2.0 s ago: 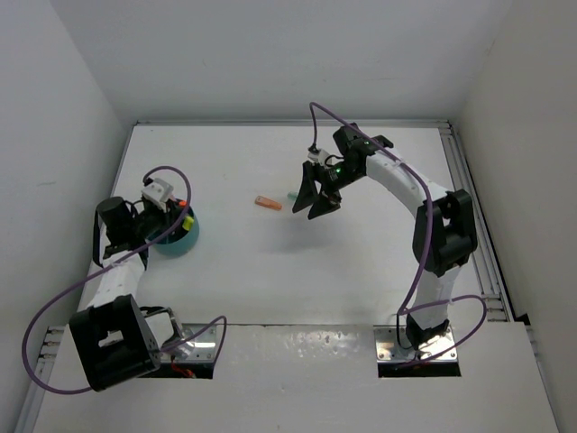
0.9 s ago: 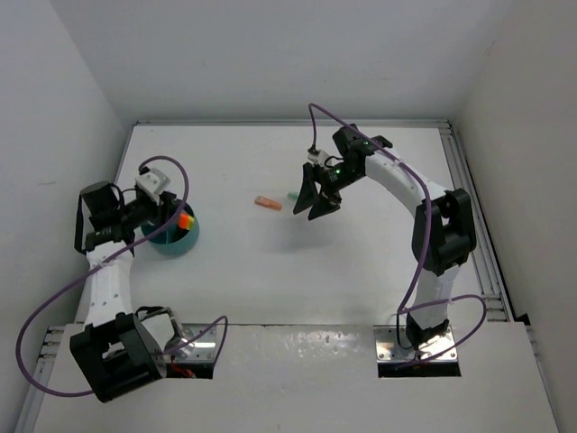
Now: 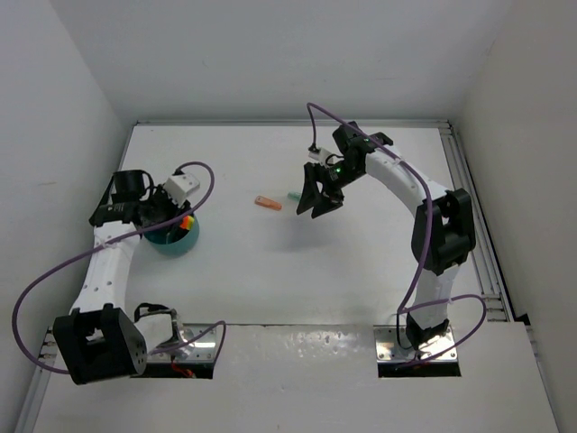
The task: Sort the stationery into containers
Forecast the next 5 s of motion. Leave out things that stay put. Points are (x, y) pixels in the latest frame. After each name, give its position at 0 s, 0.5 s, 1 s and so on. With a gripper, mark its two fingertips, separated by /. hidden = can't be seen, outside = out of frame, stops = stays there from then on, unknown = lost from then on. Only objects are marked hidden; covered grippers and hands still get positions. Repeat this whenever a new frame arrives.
translucent green stationery piece: (300, 198) (300, 198) (300, 198) (300, 198) (300, 198) (300, 198) (300, 198) (300, 198) (284, 194) (253, 211) (247, 216)
orange-capped highlighter: (183, 223) (183, 224) hidden (187, 213) (185, 212) (184, 210) (184, 211) (184, 211) hidden hidden hidden
robot's left gripper: (175, 214)/(182, 221) (178, 212)/(185, 219) (179, 211)/(186, 218) (179, 204)/(188, 212) (178, 184)/(190, 192) (196, 171)/(213, 184) (202, 180)/(218, 192) (203, 184)/(219, 195) (212, 191)/(226, 197) (224, 192)/(234, 194) (234, 200)/(242, 200)
robot's right gripper: (298, 213)/(311, 216) (298, 213)/(311, 217) (299, 212)/(312, 216) (300, 213)/(313, 217) (300, 210)/(313, 213) (310, 191)/(323, 182) (306, 201)/(318, 189) (305, 202)/(309, 198) (292, 207)/(297, 203) (251, 220)/(256, 215) (248, 217)/(253, 212)

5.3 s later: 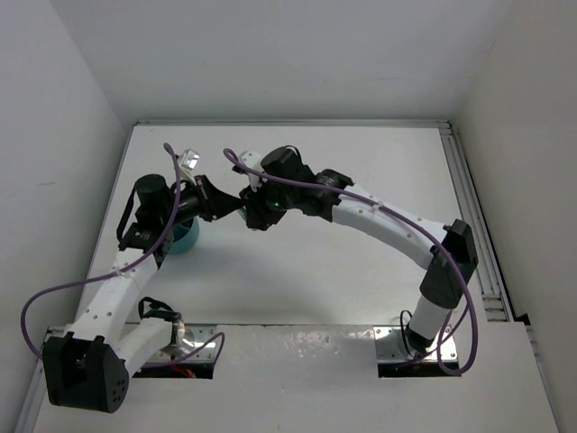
translucent orange stationery piece: hidden (268, 203) (268, 203) (268, 203) (268, 203) (268, 203) (268, 203) (268, 206) (262, 227) (255, 248) hidden
robot's left gripper: (242, 200)/(242, 200) (193, 188)/(196, 190) (185, 220)/(187, 223) (183, 221)/(185, 224) (180, 197)/(192, 214) (198, 187)/(212, 205) (200, 187)/(215, 205) (197, 185)/(213, 203) (220, 220)/(224, 244) (250, 252)/(245, 270) (255, 253)/(249, 271)
robot's right gripper: (248, 223)/(255, 215) (280, 222)/(297, 209) (280, 221)/(296, 209) (282, 222)/(298, 211) (279, 203)/(293, 197) (271, 205)/(285, 199) (256, 204)/(270, 195) (262, 204)/(268, 199) (266, 229)/(271, 227) (241, 246)/(245, 246) (235, 255)/(239, 257)

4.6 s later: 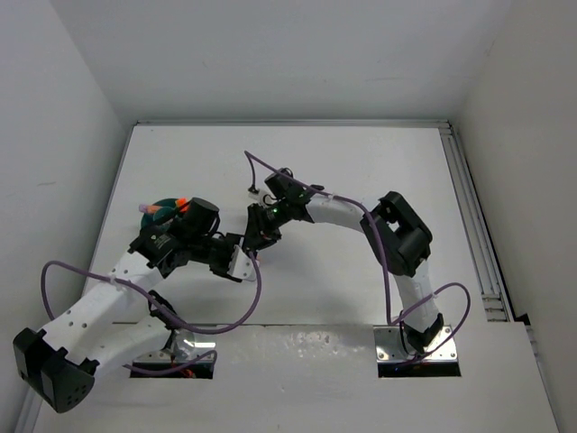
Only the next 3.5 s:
translucent orange stationery piece: (253, 253) hidden hidden hidden hidden hidden hidden (177, 239)
robot's left gripper: (253, 251)/(248, 269) (255, 253)/(249, 271) (251, 261)/(251, 261) (217, 224)/(219, 227) (191, 217)/(192, 220) (184, 221)/(185, 223) (180, 210)/(192, 232) (193, 151)/(216, 177)
robot's right gripper: (241, 251)/(245, 252) (233, 255)/(237, 256) (231, 255)/(236, 256) (288, 185)/(300, 187) (303, 193)/(314, 196) (302, 193)/(314, 196) (304, 196)/(315, 197) (356, 173)/(371, 175)

